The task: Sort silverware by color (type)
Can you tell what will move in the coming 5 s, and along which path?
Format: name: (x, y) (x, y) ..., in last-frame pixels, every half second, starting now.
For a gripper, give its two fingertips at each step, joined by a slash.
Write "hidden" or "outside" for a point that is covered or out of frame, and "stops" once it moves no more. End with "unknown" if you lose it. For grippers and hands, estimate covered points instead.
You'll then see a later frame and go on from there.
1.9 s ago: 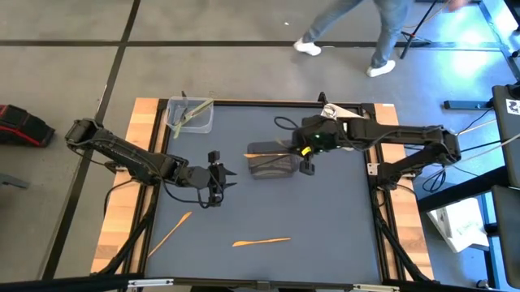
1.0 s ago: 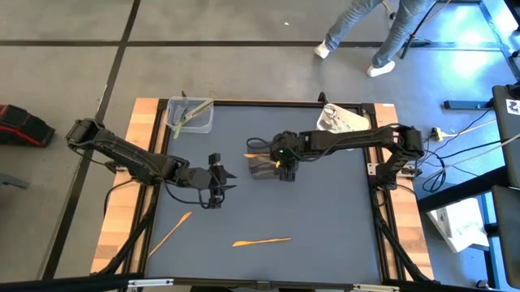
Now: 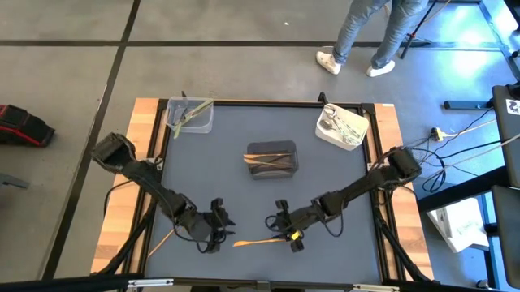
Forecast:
orange plastic knife: (260, 242) (260, 242) (260, 243) (260, 220) (259, 190) (260, 163) (263, 158) (267, 160) stops
robot's left gripper: (236, 226)/(235, 233) (237, 250)/(236, 258) (232, 257)/(231, 265) (232, 257)/(230, 265) (231, 258)/(229, 266) (234, 253)/(232, 262) (234, 253)/(232, 261) (239, 251)/(237, 259) (250, 241)/(248, 249) (233, 244)/(230, 254) (192, 234)/(194, 243)
robot's right gripper: (273, 238)/(270, 229) (268, 246)/(266, 238) (267, 240)/(267, 239) (272, 241)/(271, 240) (274, 216)/(273, 215) (266, 162)/(266, 162) (269, 159)/(269, 158) (271, 173)/(272, 162) (277, 230)/(274, 217) (278, 237)/(275, 224) (278, 236)/(275, 224)

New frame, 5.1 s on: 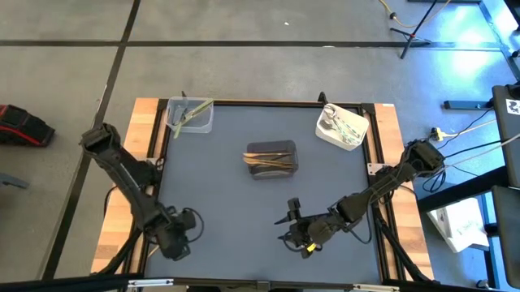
orange plastic knife: (171, 233) (171, 233) (171, 233) (170, 232) (180, 234) (193, 235) (233, 214) (260, 163) (265, 160) (267, 159) (269, 158)
robot's left gripper: (184, 234)/(187, 244) (166, 232)/(171, 240) (165, 231)/(169, 239) (167, 234)/(167, 234) (176, 238)/(177, 239) (192, 237)/(192, 238) (232, 215)/(232, 216) (264, 167)/(264, 168) (259, 154)/(259, 155) stops
robot's right gripper: (278, 237)/(275, 224) (278, 236)/(275, 223) (278, 236)/(275, 223) (278, 236)/(275, 223) (277, 235)/(275, 222) (278, 234)/(276, 222) (286, 235)/(284, 225) (292, 229)/(291, 220) stops

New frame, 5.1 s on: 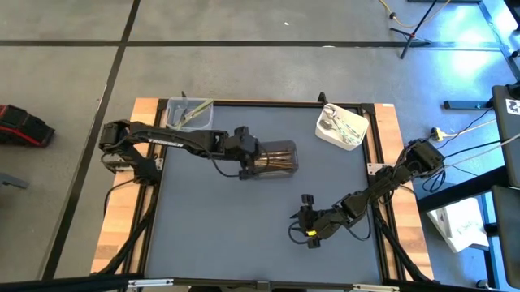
robot's left gripper: (259, 152)/(260, 158) (244, 166)/(243, 168) (227, 175)/(227, 175) (215, 168)/(215, 168) (206, 164)/(206, 165) stops
robot's right gripper: (291, 228)/(290, 219) (295, 223)/(294, 215) (308, 185)/(307, 184) (318, 170)/(318, 170) (317, 173)/(317, 172) (317, 177)/(317, 177) (318, 178)/(318, 178) (318, 179)/(318, 178) (326, 171)/(326, 171) stops

